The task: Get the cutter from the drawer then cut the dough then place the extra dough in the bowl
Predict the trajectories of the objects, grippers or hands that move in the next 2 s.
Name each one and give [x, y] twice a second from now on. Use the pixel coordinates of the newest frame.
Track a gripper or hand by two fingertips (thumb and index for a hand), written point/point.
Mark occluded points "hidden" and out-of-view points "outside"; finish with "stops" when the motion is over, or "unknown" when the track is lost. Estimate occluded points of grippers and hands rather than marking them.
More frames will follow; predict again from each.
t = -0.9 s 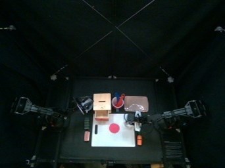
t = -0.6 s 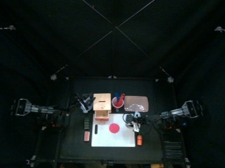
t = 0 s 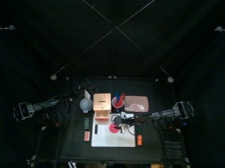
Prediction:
small wooden drawer with red front: [102, 115] [102, 115] [102, 114] [102, 113] [102, 110]
hand on the left: outside [74, 166]/[76, 160] [76, 163]/[81, 157] [77, 163]/[82, 156] [79, 164]/[84, 157]
robot's left gripper: [94, 86]/[98, 91] [101, 86]/[102, 87] [103, 84]/[104, 86] [105, 86]/[105, 88] [106, 88]/[106, 90]
robot's right gripper: [113, 130]/[112, 122] [106, 128]/[106, 127] [100, 129]/[100, 129] [99, 127]/[99, 126] [99, 121]/[99, 121]

